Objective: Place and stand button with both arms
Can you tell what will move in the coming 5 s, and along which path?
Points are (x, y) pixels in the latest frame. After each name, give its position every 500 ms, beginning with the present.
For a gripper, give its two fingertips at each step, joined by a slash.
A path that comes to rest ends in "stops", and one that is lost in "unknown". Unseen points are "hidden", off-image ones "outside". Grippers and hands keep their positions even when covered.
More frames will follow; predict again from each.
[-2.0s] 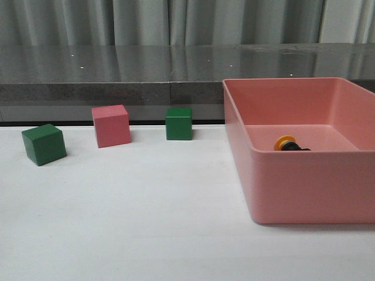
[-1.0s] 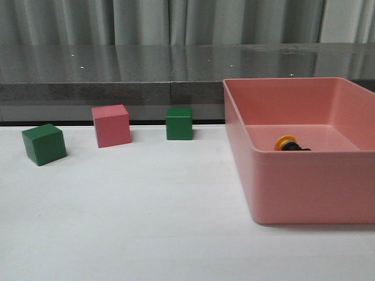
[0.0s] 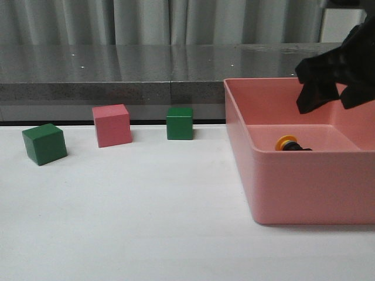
yellow-capped push button: (296, 150) (296, 150) (299, 152) (210, 140) (120, 128) (110, 171) (111, 179) stops
robot's right gripper: (317, 109)/(357, 106) (300, 158)/(335, 154) (306, 169)/(330, 167) (228, 50)/(246, 42) (109, 115)/(120, 101) (112, 183)/(120, 166) (107, 188)/(121, 159) (117, 78)/(132, 67) (281, 7)/(281, 7) outside outside

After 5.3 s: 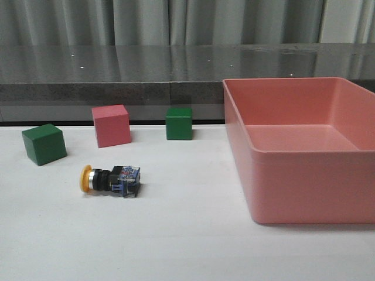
yellow-capped push button: (111, 181) (111, 181) (111, 181) (111, 181) (111, 181) (111, 181) (111, 181) (113, 182) (105, 159) (94, 125) (96, 130)
robot's left gripper: outside outside outside (50, 57)/(54, 68) (100, 121)/(94, 140) (106, 154)/(96, 174) (105, 179)/(93, 199) (99, 191)/(91, 209) (98, 183)/(91, 195) (70, 114)/(57, 127) (96, 99)/(82, 111)

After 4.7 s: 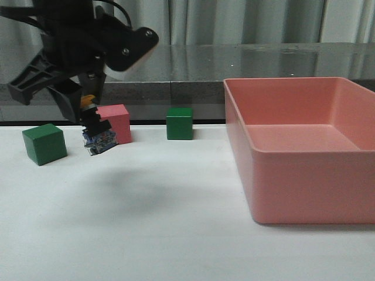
yellow-capped push button: (97, 126) (95, 132) (96, 151) stops
robot's left gripper: (86, 103)/(71, 116) (95, 106)/(80, 118) (97, 126)/(83, 138) (104, 121)/(78, 143) (34, 57)/(33, 61) outside outside outside outside outside outside

